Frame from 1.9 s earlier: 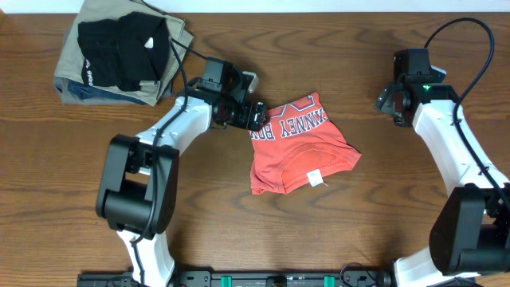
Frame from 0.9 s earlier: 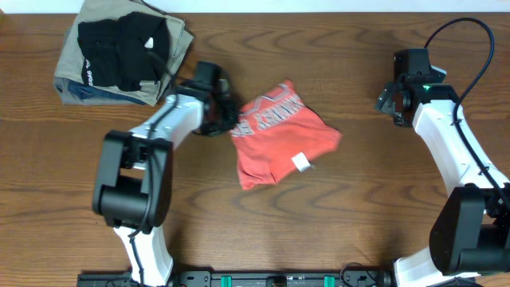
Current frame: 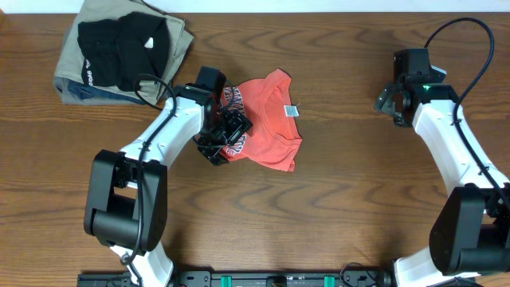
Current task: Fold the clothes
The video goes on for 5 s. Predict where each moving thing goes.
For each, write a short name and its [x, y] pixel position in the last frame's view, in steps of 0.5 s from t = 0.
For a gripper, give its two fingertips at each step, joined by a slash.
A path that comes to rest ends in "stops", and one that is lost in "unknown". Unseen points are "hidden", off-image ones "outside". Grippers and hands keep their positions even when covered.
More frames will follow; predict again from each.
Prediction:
red printed T-shirt: [258, 121] [258, 121] [258, 121] [249, 111] [235, 97] [200, 64] [176, 41] [158, 34] [133, 31] [115, 32] [111, 36]
left gripper: [248, 126]/[219, 162] [202, 123]/[215, 130] [204, 106]/[223, 119] [210, 92]/[220, 108] [204, 83]/[211, 89] [185, 51]/[190, 52] [171, 29]/[176, 30] [147, 21]/[152, 22] [115, 18]/[120, 19] [94, 22]/[99, 21] [82, 26]/[103, 24]

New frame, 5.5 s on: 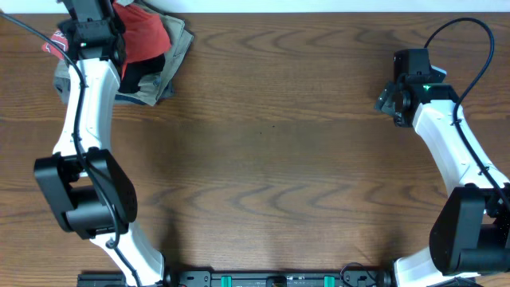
left gripper: [72, 31]/[116, 26] [90, 49]/[138, 53] [64, 41]/[135, 29] [109, 120]/[168, 114] [128, 186]/[181, 188] [129, 189]/[180, 196] [120, 192]/[168, 201] [123, 210]/[163, 206] [130, 174]/[167, 160] [126, 162]/[167, 154] [126, 163]/[168, 156]

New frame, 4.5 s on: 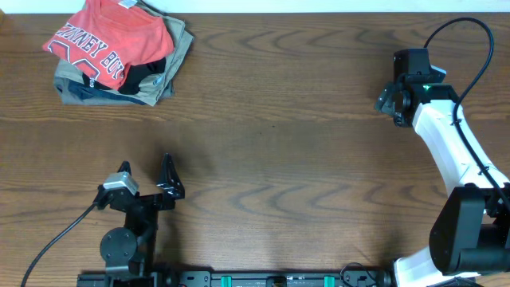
right gripper: [377, 107]/[413, 120] [377, 107]/[413, 120] [377, 107]/[413, 120] [377, 107]/[413, 120] [377, 107]/[413, 120] [354, 109]/[395, 120] [339, 107]/[395, 113] [353, 100]/[418, 103] [403, 84]/[467, 89] [430, 125]/[487, 141] [404, 150]/[448, 167]

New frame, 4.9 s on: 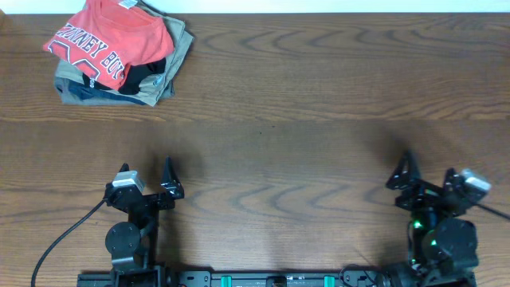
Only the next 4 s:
right gripper: [408, 150]/[452, 169] [388, 152]/[432, 160] [379, 154]/[428, 156] [371, 159]/[419, 158] stops

